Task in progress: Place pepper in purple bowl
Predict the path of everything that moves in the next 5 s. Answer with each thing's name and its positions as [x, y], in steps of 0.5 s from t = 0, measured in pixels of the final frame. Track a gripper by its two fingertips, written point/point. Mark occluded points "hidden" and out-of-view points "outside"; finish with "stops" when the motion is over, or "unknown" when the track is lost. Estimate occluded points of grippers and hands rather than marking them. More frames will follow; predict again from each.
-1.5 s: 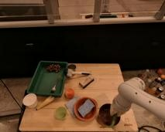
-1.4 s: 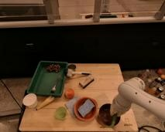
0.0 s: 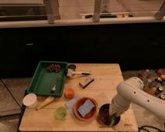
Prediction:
green pepper: [113, 119] [113, 119] [113, 119] [111, 119] [109, 119] stops
robot gripper: [110, 115]/[116, 116] [111, 115]/[117, 116] [110, 115]/[117, 116] [107, 114]/[122, 115] [104, 112]/[126, 115] [103, 111]/[126, 114] [103, 111]/[127, 113] stops

